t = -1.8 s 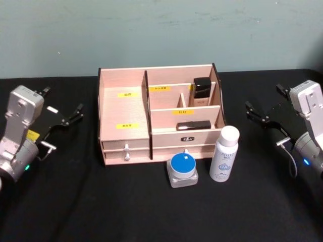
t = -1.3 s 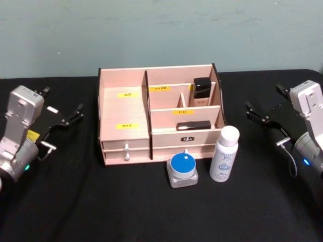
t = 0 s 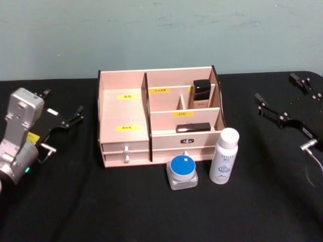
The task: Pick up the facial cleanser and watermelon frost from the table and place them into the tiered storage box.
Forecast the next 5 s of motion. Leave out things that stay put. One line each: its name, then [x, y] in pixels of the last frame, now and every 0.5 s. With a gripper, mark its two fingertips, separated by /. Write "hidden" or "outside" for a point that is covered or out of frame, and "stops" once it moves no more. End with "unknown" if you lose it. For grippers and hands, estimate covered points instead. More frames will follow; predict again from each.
white bottle with blue print: [225, 154] [225, 154] [225, 154] [225, 154] [225, 154] [225, 154] [225, 154] [224, 155] [224, 154] [223, 139] [209, 108]
robot's right gripper: [259, 96]/[292, 77] [238, 134]/[269, 111] [230, 164]/[257, 142] [223, 165]/[250, 145] [216, 158]/[242, 139] [211, 155]/[236, 136] [208, 155]/[233, 137] [211, 152]/[229, 139] [213, 151]/[228, 140] [213, 139]/[229, 127] [200, 99]/[216, 86]

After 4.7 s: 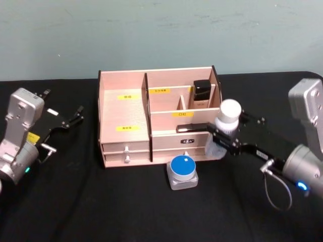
white bottle with blue print: [223, 130] [199, 93] [179, 82] [175, 80] [174, 81] [172, 89] [169, 93] [167, 93] stops
robot's right gripper: [211, 125]/[227, 112] [189, 86]/[205, 74] [166, 77]/[182, 65] [160, 74]/[175, 62] [162, 77]/[177, 66] [160, 86]/[175, 75] [159, 90]/[173, 80] [155, 92]/[177, 75] [161, 95]/[185, 74] [178, 146]/[205, 123] [184, 181]/[211, 161]

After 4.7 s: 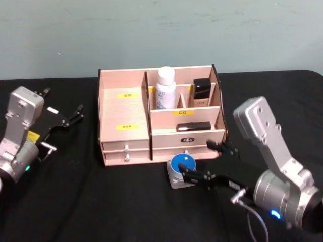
clear jar with blue lid: [182, 171] [182, 171] [182, 171] [182, 171] [182, 171] [181, 172] [180, 172] [177, 169] [164, 156] [147, 138] [130, 120]
robot's right gripper: [182, 167]/[210, 144] [183, 184]/[209, 164] [180, 183]/[206, 163] [174, 179]/[200, 160] [170, 177]/[195, 157] [172, 175]/[193, 158] [174, 174]/[192, 160] [172, 173]/[190, 159] [158, 162]/[176, 145] [136, 140]/[154, 121] [124, 120]/[142, 104]

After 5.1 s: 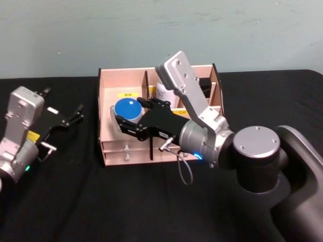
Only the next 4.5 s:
clear jar with blue lid: [127, 116] [127, 113] stops
robot's right gripper: [121, 119]/[140, 103] [121, 113]/[139, 99] [121, 110]/[139, 96] [120, 112]/[138, 98] [117, 113]/[142, 94] [120, 97]/[147, 74] [176, 62]/[210, 40] [242, 58]/[280, 43] [247, 86]/[281, 75] [247, 86]/[281, 75]

